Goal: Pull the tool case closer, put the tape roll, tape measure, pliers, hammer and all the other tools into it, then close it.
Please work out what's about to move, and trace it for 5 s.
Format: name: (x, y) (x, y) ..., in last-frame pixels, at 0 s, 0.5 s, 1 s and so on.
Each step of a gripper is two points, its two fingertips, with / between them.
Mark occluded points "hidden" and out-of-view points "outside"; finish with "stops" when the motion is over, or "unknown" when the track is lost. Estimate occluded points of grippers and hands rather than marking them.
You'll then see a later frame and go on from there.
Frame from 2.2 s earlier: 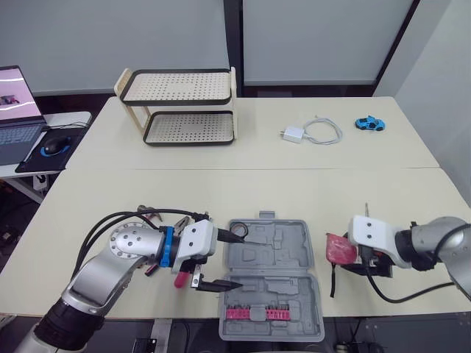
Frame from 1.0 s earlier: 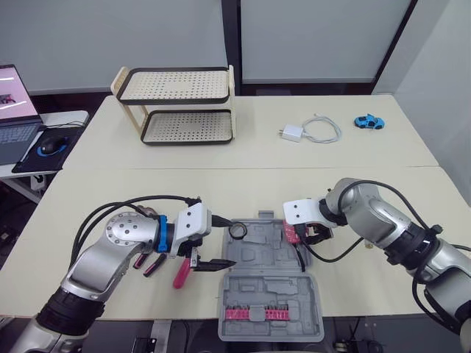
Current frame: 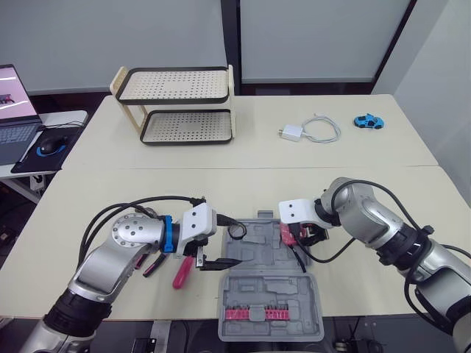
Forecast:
left gripper: (239, 224)/(243, 261) (244, 225)/(246, 263) (243, 227)/(247, 265) (243, 227)/(247, 265) (242, 221)/(247, 259) (242, 218)/(246, 256) (240, 217)/(244, 254) (227, 211)/(233, 246) (100, 208)/(128, 219) (54, 241)/(89, 243) (58, 259)/(91, 267)
right gripper: (297, 224)/(296, 243) (297, 225)/(295, 245) (298, 218)/(296, 246) (295, 223)/(293, 237) (294, 219)/(292, 231) (294, 221)/(291, 232) (293, 224)/(290, 234) (292, 220)/(289, 231) (395, 222)/(386, 230) (412, 221)/(396, 243) (358, 211)/(350, 248)

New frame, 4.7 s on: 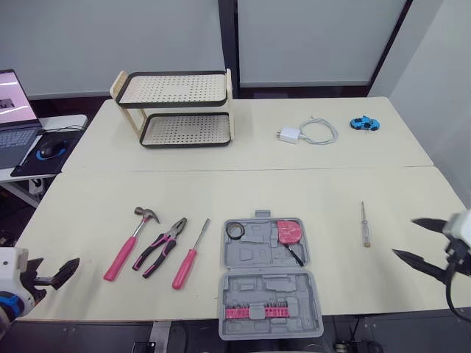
pink and black pliers: (162, 248) (162, 248) (162, 248) (162, 248) (163, 247) (172, 236) (195, 213) (232, 226) (240, 229) (241, 229) (248, 228)
left gripper: (44, 258)/(80, 258) (68, 260)/(99, 274) (118, 243)/(145, 257) (158, 231)/(181, 244) (160, 235)/(181, 246) (171, 228)/(186, 233) (198, 204)/(206, 219) (238, 217)/(238, 232) (247, 220)/(245, 236) (248, 221)/(246, 237) (233, 215)/(229, 242)
right gripper: (411, 221)/(392, 250) (323, 205)/(323, 247) (312, 208)/(313, 250) (302, 211)/(304, 253) (303, 212)/(304, 254) (307, 210)/(305, 252) (309, 203)/(302, 243) (281, 211)/(273, 249) (267, 217)/(260, 245) (256, 222)/(252, 240) (262, 222)/(259, 236)

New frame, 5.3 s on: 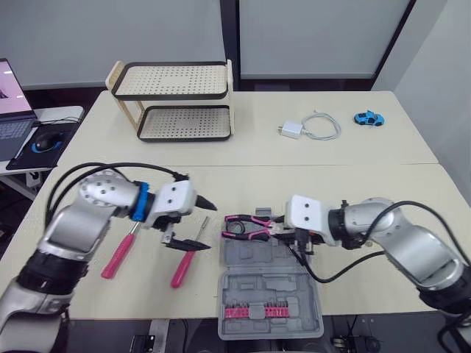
pink and black pliers: (254, 227) (263, 243) (258, 246) (255, 250) stops
left gripper: (218, 210)/(211, 247) (206, 233)/(197, 274) (202, 238)/(194, 279) (204, 236)/(196, 278) (206, 235)/(199, 275) (208, 233)/(201, 274) (208, 233)/(202, 274) (209, 235)/(203, 274) (124, 214)/(137, 245) (57, 245)/(80, 268) (113, 253)/(127, 269)
right gripper: (273, 221)/(270, 235) (280, 234)/(278, 247) (273, 238)/(270, 249) (271, 241)/(268, 252) (262, 232)/(261, 252) (253, 225)/(254, 249) (251, 234)/(251, 246) (250, 240)/(249, 245) (324, 219)/(323, 224) (430, 231)/(424, 268) (392, 242)/(388, 266)

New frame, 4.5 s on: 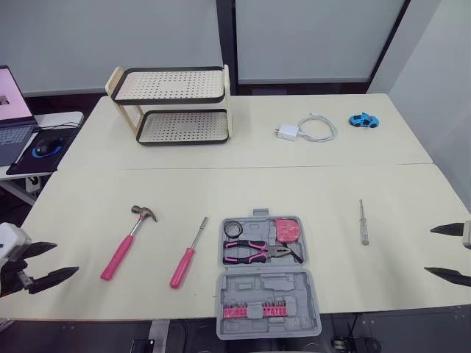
pink tape measure: (291, 232) (291, 232) (291, 232) (291, 232) (291, 232) (292, 230) (294, 227) (296, 223) (295, 216) (293, 212) (293, 211)
pink and black pliers: (257, 252) (257, 252) (257, 252) (257, 252) (257, 252) (258, 249) (261, 245) (263, 240) (263, 233) (263, 228) (262, 227)
grey tool case: (269, 279) (269, 279) (269, 279) (269, 279) (269, 279) (270, 276) (272, 271) (273, 264) (273, 255) (272, 250) (272, 249)
black tape roll: (236, 229) (236, 229) (236, 229) (236, 229) (236, 229) (238, 227) (241, 223) (243, 218) (243, 211) (243, 208) (242, 207)
left gripper: (57, 245)/(80, 268) (113, 253)/(127, 269) (168, 261)/(175, 269) (207, 267)/(208, 270) (221, 267)/(221, 270) (228, 264)/(228, 267) (232, 259)/(232, 261) (236, 253)/(236, 255) (237, 245)/(237, 247) (236, 241)/(236, 243) (236, 239)/(236, 242)
right gripper: (430, 231)/(424, 268) (392, 242)/(388, 266) (354, 253)/(353, 264) (326, 261)/(326, 264) (313, 265)/(313, 268) (308, 264)/(308, 267) (309, 260)/(309, 262) (309, 255)/(309, 257) (307, 247)/(307, 249) (306, 242)/(306, 244) (306, 241)/(306, 243)

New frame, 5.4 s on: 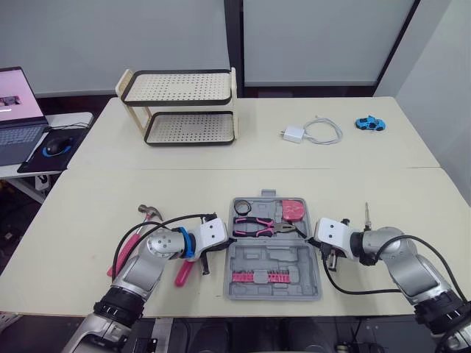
clear tester screwdriver: (367, 227) (367, 227) (367, 227) (367, 227) (367, 227) (367, 227) (367, 227) (367, 227) (367, 227) (361, 239) (355, 251)
left gripper: (236, 239)/(236, 241) (162, 232)/(173, 236) (87, 226)/(109, 231) (55, 241)/(87, 243) (87, 237)/(116, 247) (155, 216)/(172, 244) (191, 211)/(202, 246) (218, 211)/(225, 249) (246, 210)/(249, 252) (245, 216)/(246, 258) (244, 221)/(244, 265)
right gripper: (307, 240)/(307, 242) (362, 234)/(357, 240) (417, 228)/(408, 237) (443, 229)/(422, 248) (445, 227)/(420, 251) (437, 222)/(413, 246) (411, 220)/(395, 241) (381, 220)/(375, 235) (352, 220)/(355, 229) (350, 232)/(351, 240) (348, 243)/(346, 252)

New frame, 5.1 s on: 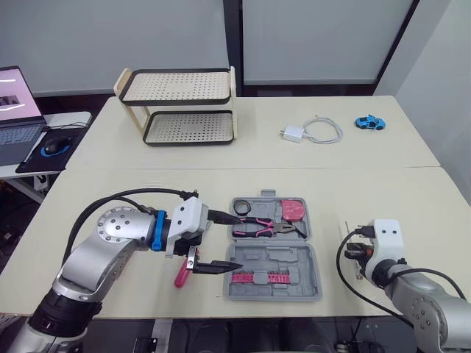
clear tester screwdriver: (354, 254) (341, 260) (339, 261) (339, 261) (339, 261) (339, 261) (339, 261) (376, 266) (376, 269) (350, 253) (354, 245)
left gripper: (244, 222)/(244, 266) (244, 225)/(244, 268) (244, 224)/(244, 268) (239, 224)/(239, 267) (241, 227)/(241, 272) (243, 227)/(244, 271) (245, 229)/(245, 272) (244, 229)/(244, 272) (248, 224)/(248, 268) (252, 222)/(251, 266) (254, 224)/(252, 268)
right gripper: (347, 246)/(345, 254) (335, 252)/(331, 262) (330, 250)/(330, 254) (350, 249)/(348, 251) (354, 241)/(383, 269) (333, 244)/(356, 268) (334, 252)/(343, 259) (372, 260)/(380, 267) (375, 268)/(377, 273) (352, 255)/(350, 260) (354, 247)/(352, 252)

